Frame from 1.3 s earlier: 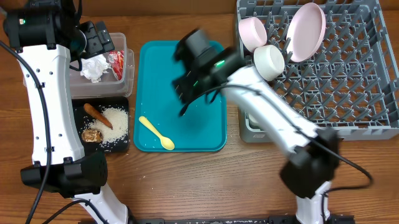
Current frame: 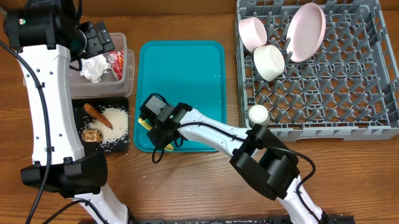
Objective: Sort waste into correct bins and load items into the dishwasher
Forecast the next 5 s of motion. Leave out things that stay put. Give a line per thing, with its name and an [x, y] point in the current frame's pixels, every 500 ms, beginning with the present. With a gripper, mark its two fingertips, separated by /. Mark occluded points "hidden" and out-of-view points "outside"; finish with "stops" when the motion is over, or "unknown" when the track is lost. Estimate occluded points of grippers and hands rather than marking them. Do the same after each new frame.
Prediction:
yellow plastic spoon: [157, 134] [171, 122] [184, 109] [250, 75] [298, 69] [297, 85] [288, 97] stops
robot's right gripper: [158, 140]/[161, 137] [166, 137]/[167, 136] [186, 117]/[187, 117] [258, 57]/[258, 57] [300, 78]/[301, 79] [298, 91]/[298, 91] [293, 75]/[303, 103] [324, 67]/[350, 99] [373, 131]/outside [371, 110]/outside [313, 116]/[344, 123]

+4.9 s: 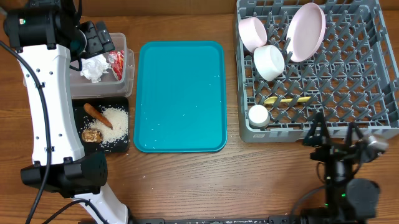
robot's left gripper: [72, 59]/[107, 45] [72, 59]/[107, 45] [72, 59]/[107, 45] [72, 59]/[107, 45] [46, 27]/[90, 11] [81, 88]/[120, 84] [99, 125]/[134, 123] [105, 133]/[138, 131] stops
robot's right gripper: [317, 114]/[349, 122] [303, 121]/[332, 127] stops

